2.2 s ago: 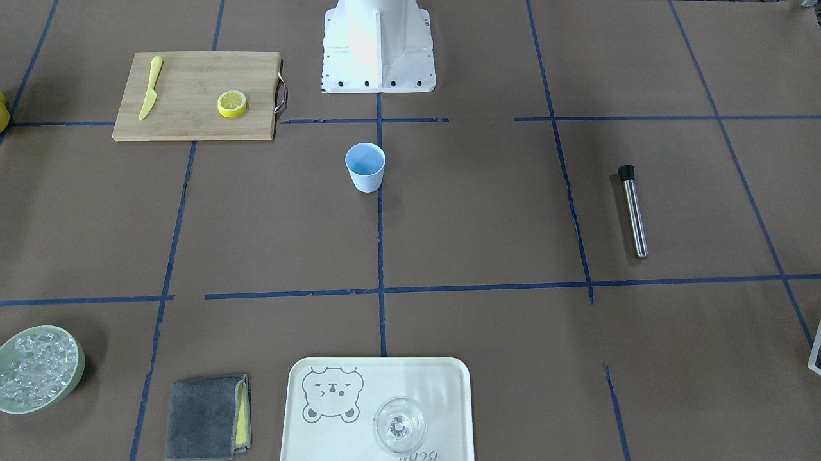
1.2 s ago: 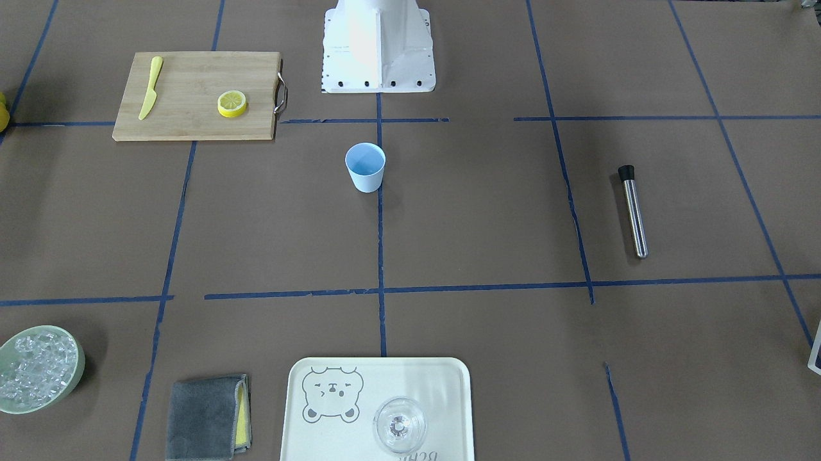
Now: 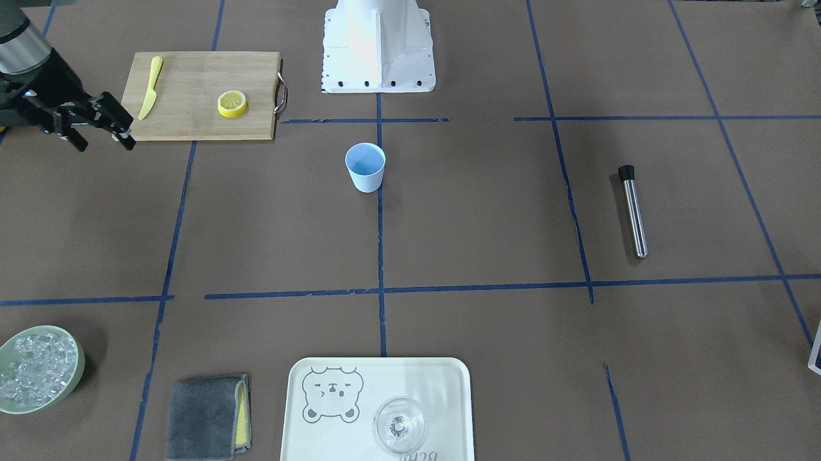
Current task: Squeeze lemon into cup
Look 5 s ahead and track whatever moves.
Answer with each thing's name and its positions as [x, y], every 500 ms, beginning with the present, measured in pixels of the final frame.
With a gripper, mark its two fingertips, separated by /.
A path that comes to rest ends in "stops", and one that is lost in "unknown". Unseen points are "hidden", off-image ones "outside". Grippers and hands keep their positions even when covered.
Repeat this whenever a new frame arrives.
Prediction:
robot's right gripper: [132, 147]/[87, 148] [221, 118]/[179, 118] [253, 108]/[212, 108] [253, 105]/[213, 105] [249, 107]/[209, 105] [250, 105]/[210, 104] [250, 105]/[212, 103] [248, 106]/[215, 105] [245, 107]/[218, 106] [245, 105]/[219, 104] [237, 99]/[218, 98]

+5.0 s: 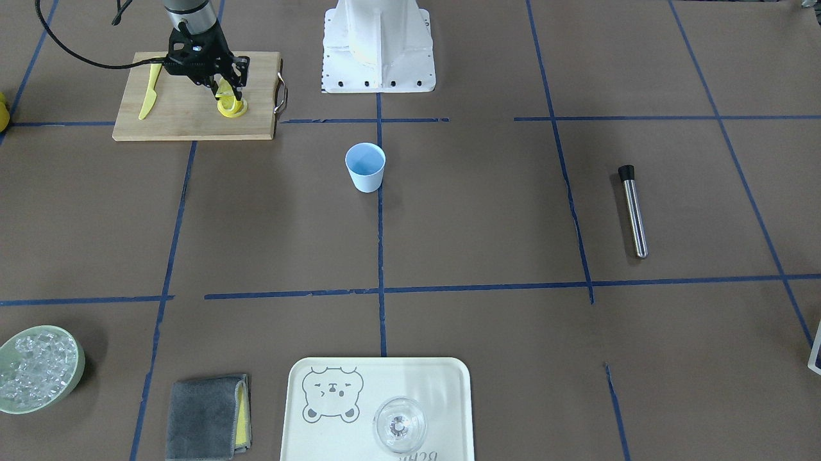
lemon slice: [226, 93] [226, 85] [262, 94] [302, 104] [342, 114] [359, 133] [363, 145] [365, 155] [367, 165] stops
robot's left gripper: outside outside outside outside outside outside outside outside outside outside [819, 200]/[766, 189]
robot's right gripper: [237, 99]/[219, 99] [238, 89]/[219, 89] [239, 76]/[219, 75] [295, 85]/[274, 84] [357, 115]/[335, 112] [372, 138]/[350, 134] [378, 150]/[357, 146] [376, 151]/[351, 146] [382, 151]/[344, 144] [362, 160]/[315, 150] [259, 183]/[203, 176]

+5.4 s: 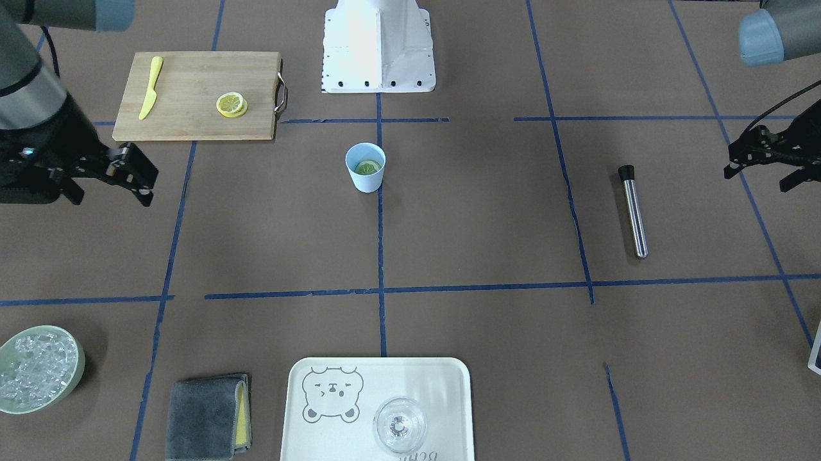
steel muddler with black tip: [632, 211] [632, 211] [632, 211] [634, 212] [636, 212] [638, 213] [615, 214] [592, 215] [548, 199] [486, 171] [424, 143]
robot's left gripper: [779, 188]/[727, 176] [705, 190]/[657, 188] [655, 210]/[612, 208] [655, 224]/[614, 221] [648, 226]/[618, 223] [642, 226]/[629, 224] [655, 232]/[641, 229] [636, 235]/[618, 231] [519, 203]/[502, 197] [434, 171]/[418, 164] [418, 145]/[402, 140]
robot's right gripper: [150, 202]/[85, 200] [76, 220]/[11, 228] [25, 245]/outside [17, 244]/outside [2, 240]/outside outside outside outside outside outside outside

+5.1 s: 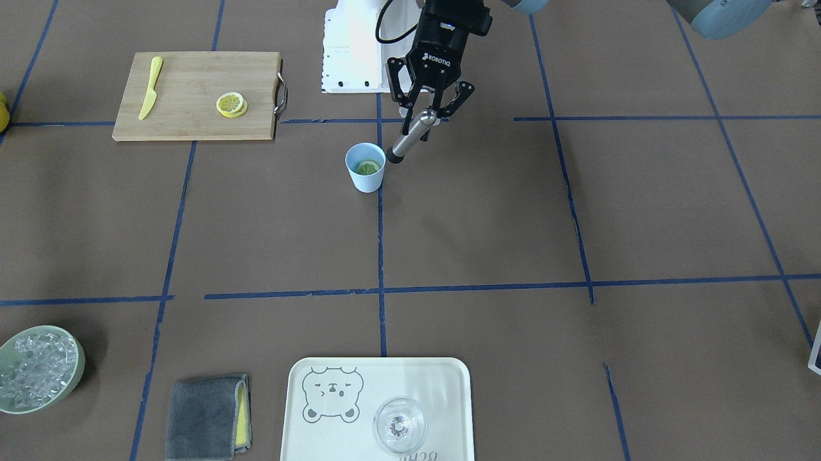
steel muddler with black tip: [412, 137] [396, 137] [380, 137] [368, 139] [369, 146] [369, 153] [362, 141] [420, 153] [512, 182] [575, 192] [604, 179]
robot's left gripper: [418, 141]/[402, 136] [387, 119]/[370, 114] [377, 134]/[360, 129] [371, 147]/[355, 142] [373, 158]/[358, 153] [373, 164]/[358, 160] [364, 148]/[349, 143] [378, 146]/[362, 139] [499, 203]/[482, 195] [595, 202]/[580, 196] [620, 186]/[607, 183]

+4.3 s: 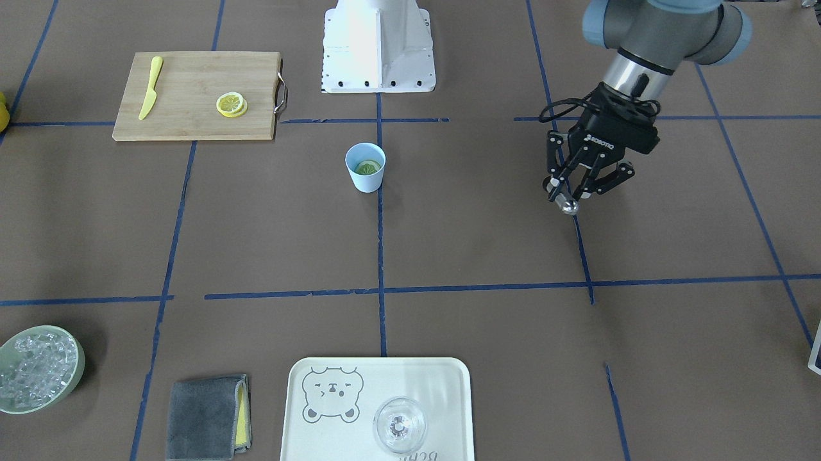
steel muddler with black tip: [562, 197] [591, 185] [620, 173] [625, 180] [625, 190] stops
robot's left gripper: [564, 208]/[548, 202] [611, 193]/[598, 189] [630, 183]/[616, 182] [632, 197]/[619, 197] [631, 203]/[619, 204] [654, 209]/[619, 210] [727, 227]/[679, 223] outside/[804, 214] outside outside outside

